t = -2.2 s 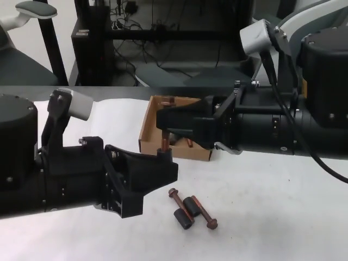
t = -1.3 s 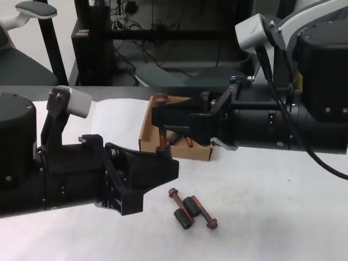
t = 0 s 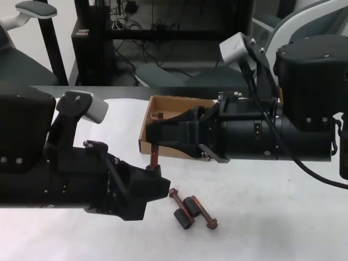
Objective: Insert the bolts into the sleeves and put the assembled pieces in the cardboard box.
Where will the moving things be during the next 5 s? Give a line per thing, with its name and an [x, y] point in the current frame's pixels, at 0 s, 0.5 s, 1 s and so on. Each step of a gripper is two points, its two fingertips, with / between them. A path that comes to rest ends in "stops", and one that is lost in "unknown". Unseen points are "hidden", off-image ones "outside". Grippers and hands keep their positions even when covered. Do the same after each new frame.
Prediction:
copper-colored bolt: [155, 142] [156, 142] [154, 142] [154, 140] [154, 138] [147, 143] [151, 135] [166, 119] [167, 114] [158, 124] [157, 125]
black sleeve: [153, 179] [154, 179] [152, 177] [151, 176] [148, 174] [146, 182] [147, 177] [145, 183] [144, 188] [146, 181] [149, 170]
robot's left gripper: [153, 181]/[163, 187] [154, 179]/[164, 184] [151, 177]/[161, 182] [151, 177]/[161, 182] [148, 174]/[158, 179] [146, 189]/[155, 193] [150, 175]/[159, 181] [143, 192]/[152, 199] [143, 192]/[152, 199] [144, 185]/[154, 191] [147, 175]/[157, 181]
robot's right gripper: [148, 133]/[153, 133] [149, 137]/[154, 137] [149, 136]/[154, 134] [151, 135]/[156, 134] [149, 128]/[155, 128] [143, 135]/[149, 135] [140, 135]/[146, 134] [171, 99]/[176, 100] [170, 101]/[175, 101] [156, 114]/[161, 115] [155, 114]/[160, 114]

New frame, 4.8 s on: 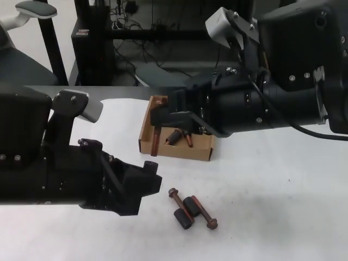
copper-colored bolt: [158, 127] [156, 124] [156, 124] [156, 127] [155, 132] [153, 140] [151, 150] [149, 160] hidden hidden hidden
black sleeve: [148, 174] [150, 166] [150, 166] [149, 165] [151, 159] [151, 156] [151, 154] [150, 153] [154, 132] [158, 111] [162, 99]
robot's left gripper: [147, 177]/[156, 183] [149, 169]/[159, 174] [149, 169]/[159, 174] [147, 168]/[157, 173] [149, 160]/[159, 166] [151, 159]/[160, 165] [151, 159]/[161, 164] [149, 152]/[159, 158] [138, 152]/[149, 157] [140, 131]/[149, 133] [162, 94]/[171, 94]
robot's right gripper: [156, 116]/[161, 117] [155, 113]/[160, 114] [154, 113]/[160, 114] [155, 117]/[160, 117] [153, 121]/[159, 121] [154, 127]/[160, 126] [155, 128]/[161, 127] [138, 133]/[173, 130] [165, 144]/[200, 138] [224, 197]/[257, 174] [256, 197]/[287, 178]

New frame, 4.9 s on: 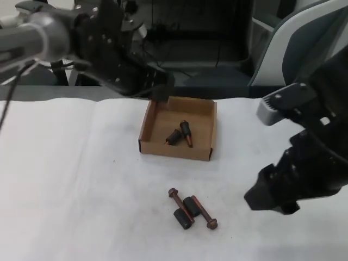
black sleeve: [161, 94] [166, 119] [170, 128] [171, 129] [171, 129] [171, 129] [171, 129] [171, 129] hidden hidden hidden
robot's left gripper: [161, 94]/[169, 95] [165, 122]/[174, 121] [168, 126]/[193, 125] [158, 110]/[183, 112] [136, 116]/[164, 120] [84, 166]/[117, 176] [61, 187]/[94, 200] [62, 185]/[95, 197] [63, 178]/[96, 191] stops
robot's right gripper: [253, 202]/[284, 180] [250, 184]/[281, 167] [250, 183]/[280, 166] [251, 185]/[281, 168] [252, 186]/[282, 170] [272, 202]/[303, 188] [310, 215]/[335, 203] [268, 227]/[292, 220] [208, 182]/[231, 175] [164, 218]/[184, 202] [159, 213]/[178, 195]

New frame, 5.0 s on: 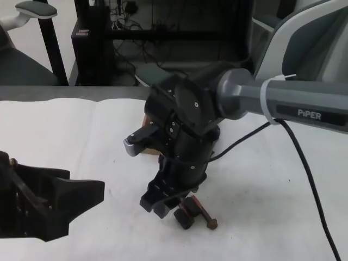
copper-colored bolt: [181, 205] [181, 205] [182, 206] [182, 206] [183, 207] [164, 174] [171, 152] [198, 171] [233, 192] [240, 196] [243, 195]
copper-colored bolt: [204, 213] [204, 213] [208, 211] [211, 209] [216, 207] stops
robot's left gripper: [63, 178]/[96, 190] [63, 178]/[96, 191] [63, 178]/[96, 191] [64, 170]/[97, 184] [65, 168]/[98, 183] [60, 166]/[94, 180] [60, 163]/[94, 182] [85, 188]/[114, 206] [91, 205]/[121, 213] [120, 216]/[142, 208] [171, 225]/[187, 208]
robot's right gripper: [159, 213]/[178, 195] [162, 205]/[179, 186] [166, 206]/[183, 189] [166, 211]/[183, 193] [171, 203]/[178, 194] [155, 172]/[163, 164] [162, 148]/[172, 140] [183, 158]/[195, 149] [225, 189]/[237, 180] [229, 181]/[241, 173] [228, 186]/[239, 177]

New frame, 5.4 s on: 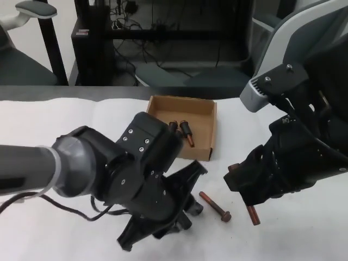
copper-colored bolt: [245, 195] [245, 195] [246, 196] [246, 196] [247, 196] [248, 195] [244, 191] [216, 165] [181, 135] [153, 110] [153, 110]
black sleeve: [183, 219] [183, 219] [183, 219] [183, 219] [184, 219] [186, 219] [177, 177] [164, 168] [149, 170] [135, 167] [130, 156]
robot's left gripper: [179, 226]/[194, 210] [169, 231]/[186, 215] [179, 229]/[194, 213] [174, 225]/[189, 210] [178, 226]/[193, 211] [183, 225]/[192, 216] [171, 180]/[183, 178] [154, 172]/[163, 174] [132, 156]/[138, 161] [135, 170]/[140, 173] [123, 160]/[133, 161]
robot's right gripper: [232, 181]/[243, 172] [231, 183]/[242, 174] [232, 183]/[242, 174] [232, 183]/[243, 173] [233, 183]/[243, 173] [234, 182]/[244, 172] [233, 182]/[244, 172] [199, 139]/[211, 135] [151, 100]/[162, 102] [149, 92]/[159, 94] [149, 92]/[159, 94]

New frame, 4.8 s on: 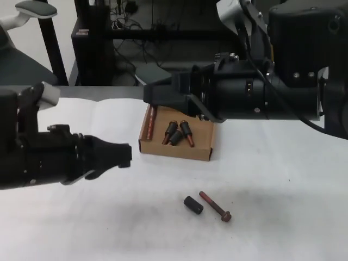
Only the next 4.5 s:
copper-colored bolt: [153, 110] [153, 110] [165, 102] [170, 101] [170, 98] [162, 94] [161, 93] [164, 93] [160, 97] [154, 102]
black sleeve: [124, 156] [140, 157] [156, 147] [158, 146] [161, 143] [162, 139] [164, 137] [164, 137] [156, 135] [147, 132]
robot's left gripper: [119, 154]/[128, 155] [135, 153]/[145, 156] [152, 142]/[161, 147] [153, 143]/[161, 147] [158, 140]/[166, 145] [158, 139]/[166, 143] [160, 132]/[167, 136] [161, 133]/[168, 137] [161, 133]/[169, 137] [142, 125]/[149, 128]
robot's right gripper: [149, 92]/[159, 94] [149, 92]/[159, 94] [160, 85]/[170, 87] [168, 81]/[178, 82] [167, 73]/[176, 72] [157, 75]/[167, 73] [155, 76]/[165, 74] [158, 76]/[168, 74] [157, 83]/[167, 80] [152, 88]/[162, 84]

